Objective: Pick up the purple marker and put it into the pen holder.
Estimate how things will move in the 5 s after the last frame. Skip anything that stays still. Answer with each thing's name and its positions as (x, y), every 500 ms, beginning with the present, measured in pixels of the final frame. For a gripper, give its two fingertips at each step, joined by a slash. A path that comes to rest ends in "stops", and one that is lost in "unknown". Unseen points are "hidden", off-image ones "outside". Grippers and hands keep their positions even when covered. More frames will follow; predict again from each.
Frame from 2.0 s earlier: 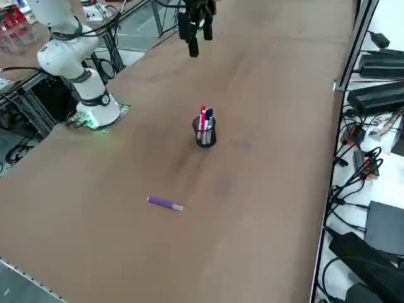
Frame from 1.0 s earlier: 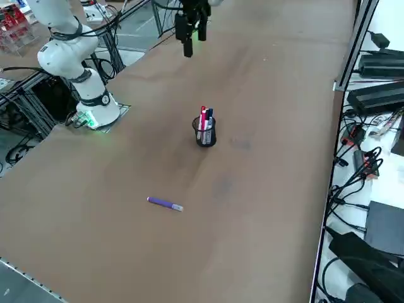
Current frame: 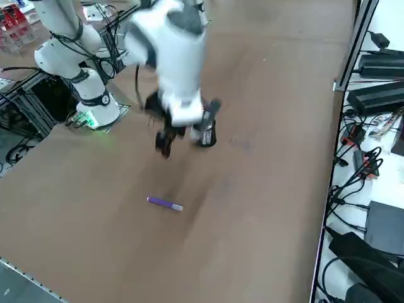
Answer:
purple marker: (165, 204) (165, 204) (165, 204) (166, 203) (167, 201) (169, 199) (177, 172) (186, 148) (194, 136) (203, 124) (203, 121)
gripper: (165, 156)/(180, 136) (166, 205)/(181, 183) (170, 216)/(184, 195) (170, 217)/(183, 198) (174, 213)/(181, 203) (177, 209)/(180, 206) (181, 194)/(183, 190) (196, 159)/(199, 157) (204, 143)/(207, 142) (200, 131)/(204, 132) (199, 114)/(203, 117)

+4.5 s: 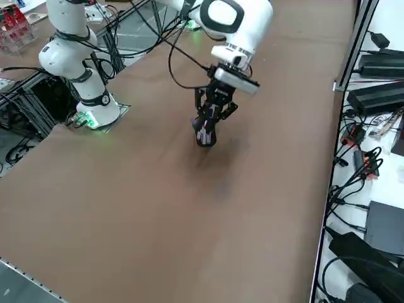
purple marker: (203, 124) (203, 121) (203, 117) (203, 115) (203, 118) (203, 127) (203, 130) stops
gripper: (200, 131)/(204, 132) (199, 114)/(203, 117) (197, 112)/(201, 114) (197, 109)/(201, 111) (198, 110)/(201, 112) (196, 106)/(203, 110) (190, 98)/(209, 110) (193, 92)/(213, 107) (197, 97)/(218, 111) (200, 94)/(222, 96) (198, 74)/(218, 63)

